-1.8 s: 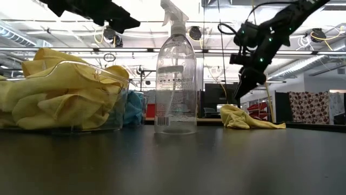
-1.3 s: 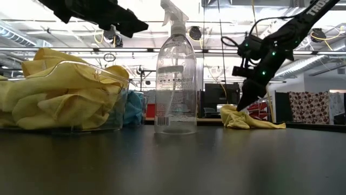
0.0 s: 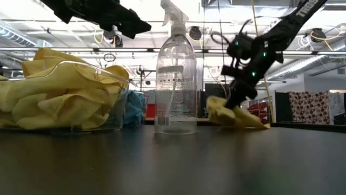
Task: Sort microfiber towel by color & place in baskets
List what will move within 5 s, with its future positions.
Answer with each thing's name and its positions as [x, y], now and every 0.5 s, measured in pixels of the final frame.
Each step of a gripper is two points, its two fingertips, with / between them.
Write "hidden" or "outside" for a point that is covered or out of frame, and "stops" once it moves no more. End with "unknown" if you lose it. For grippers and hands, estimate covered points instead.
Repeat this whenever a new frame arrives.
yellow microfiber towel: [234, 114] [210, 73] [187, 33] [175, 29] [164, 26] [157, 32] [137, 30] [97, 26] [72, 42] [66, 73] [67, 82]
left gripper: [151, 27]/[138, 18] [157, 26]/[146, 20] [164, 24]/[154, 22] [166, 22]/[159, 22] [169, 21]/[165, 23] [160, 21]/[157, 23] [139, 13]/[136, 14] [100, 8]/[96, 9] [75, 37]/[70, 38] [68, 77]/[63, 79] [68, 89]/[61, 91]
right gripper: [224, 107]/[227, 109] [205, 61]/[207, 63] [185, 15]/[186, 17] [175, 12]/[176, 15] [165, 10]/[166, 12] [173, 22]/[176, 23] [179, 31]/[184, 33] [183, 36]/[187, 38] [183, 38]/[187, 40] [183, 41]/[187, 43] [185, 45]/[190, 48]

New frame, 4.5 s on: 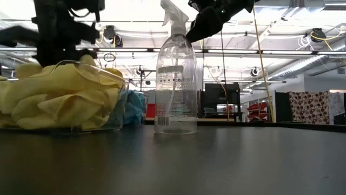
yellow microfiber towel: [66, 73] [67, 82] [66, 80] [62, 69] [61, 66] stops
left gripper: [68, 77]/[63, 79] [68, 89]/[61, 91] [72, 85]/[57, 88] [80, 60]/[51, 69] [94, 30]/[80, 45] [105, 12]/[103, 29] [112, 11]/[118, 23] [120, 11]/[132, 17] [113, 8]/[127, 16] [107, 5]/[122, 14] [104, 4]/[120, 14]
right gripper: [183, 41]/[187, 43] [185, 45]/[190, 48] [187, 47]/[191, 49] [188, 47]/[192, 50] [191, 49]/[195, 51] [206, 51]/[216, 54] [239, 54]/[264, 61] [272, 58]/[312, 67] [300, 61]/[325, 68] [329, 63]/[338, 70] [345, 57]/[345, 62]

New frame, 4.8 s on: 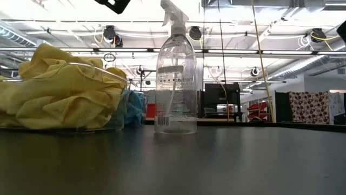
teal microfiber towel: hidden hidden [328, 85] [296, 36] [275, 15] [253, 14] [237, 10] [227, 5] [190, 9] [151, 28] [120, 49]
left gripper: [103, 4]/[119, 14] [105, 5]/[122, 14] [107, 6]/[123, 15] outside outside outside outside outside outside outside [125, 42]/[121, 44]
right gripper: [345, 65]/[345, 70] [345, 45]/[345, 49] [345, 30]/[345, 31] outside outside outside outside outside outside outside outside

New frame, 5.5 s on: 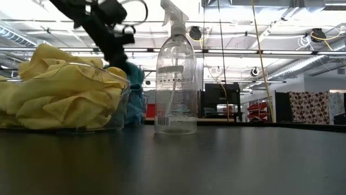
teal microfiber towel: [125, 82] [126, 94] [126, 104] [126, 101] stops
left gripper: [130, 76]/[126, 77] [124, 91]/[121, 93] [120, 102]/[116, 103] [125, 90]/[117, 91] [129, 62]/[122, 58] [125, 24]/[123, 18] [112, 5]/[109, 3] outside outside outside [147, 2]/[143, 4]

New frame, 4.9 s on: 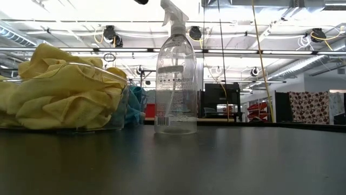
teal microfiber towel: hidden hidden hidden hidden hidden [222, 5] [213, 5] [207, 5] [209, 6] [197, 5] [176, 4]

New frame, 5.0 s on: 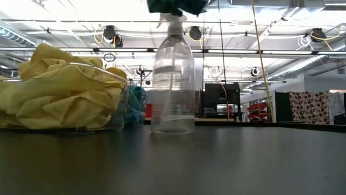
teal microfiber towel: [176, 4] [155, 5] [137, 9] [123, 40] [112, 68] [115, 85] [116, 95] [116, 94] stops
clear spray bottle: [173, 77] [156, 81] stops
left gripper: outside outside outside outside [113, 63]/[109, 64] [105, 86]/[102, 87] [102, 99]/[96, 100] [104, 90]/[97, 91] [109, 71]/[103, 70] [114, 52]/[109, 50] [119, 28]/[118, 18]
right gripper: outside outside [247, 0]/[249, 1] [247, 8]/[250, 11] [248, 14]/[251, 19] [248, 14]/[251, 19] [248, 14]/[251, 19] [247, 13]/[251, 18] stops

